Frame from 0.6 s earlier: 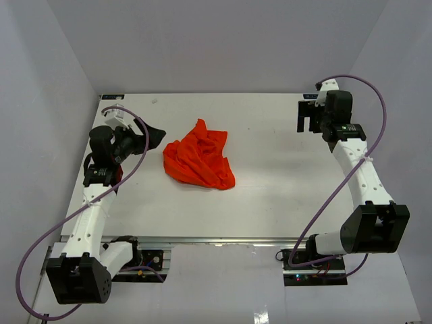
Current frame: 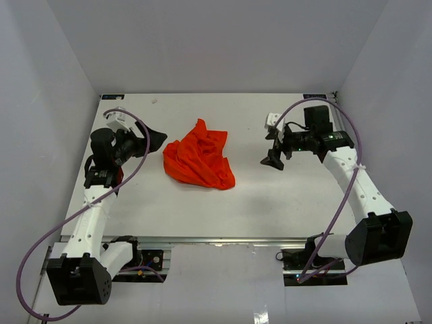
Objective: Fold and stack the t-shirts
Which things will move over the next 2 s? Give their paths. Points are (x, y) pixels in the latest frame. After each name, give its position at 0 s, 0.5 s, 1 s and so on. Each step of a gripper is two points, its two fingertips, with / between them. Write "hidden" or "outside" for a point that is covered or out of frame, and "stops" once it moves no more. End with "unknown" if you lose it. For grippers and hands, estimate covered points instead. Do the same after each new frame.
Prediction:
robot's left gripper: (150, 139)/(166, 135) (150, 150)/(166, 145) (147, 157)/(164, 152) stops
robot's right gripper: (260, 162)/(265, 139) (228, 199)/(222, 182) (215, 196)/(212, 186) (214, 193)/(212, 185) (211, 189)/(210, 183)

